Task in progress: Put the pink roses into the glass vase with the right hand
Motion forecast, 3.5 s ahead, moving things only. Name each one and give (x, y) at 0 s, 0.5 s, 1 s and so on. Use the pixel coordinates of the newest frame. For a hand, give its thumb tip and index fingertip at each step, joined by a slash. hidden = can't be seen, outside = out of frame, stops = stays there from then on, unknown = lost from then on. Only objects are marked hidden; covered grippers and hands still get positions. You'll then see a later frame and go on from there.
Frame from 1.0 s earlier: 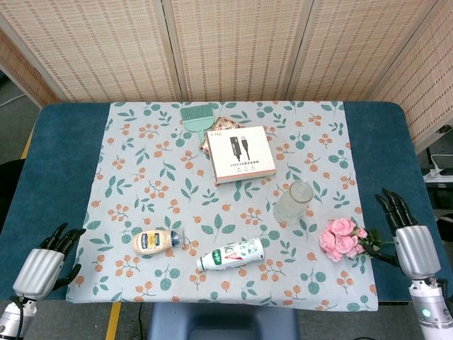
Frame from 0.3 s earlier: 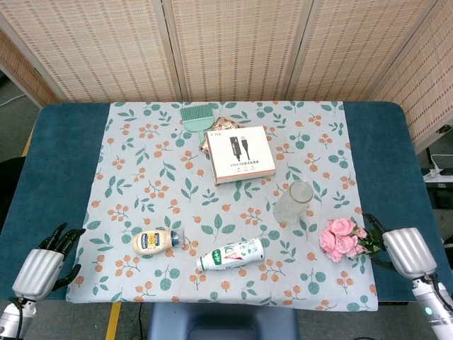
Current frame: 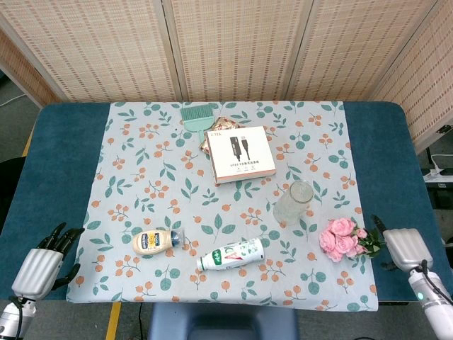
pink rose bouquet: (350, 239) (348, 238) (350, 237) (361, 225) (332, 193) (310, 175) (314, 173) (304, 185)
right robot hand: (382, 265)/(372, 215) (349, 257)/(350, 223) (359, 247)/(356, 226) (381, 241)/(375, 217) (353, 208)/(346, 182) (328, 187)/(322, 164) (330, 186)/(324, 164) (323, 199)/(313, 147)

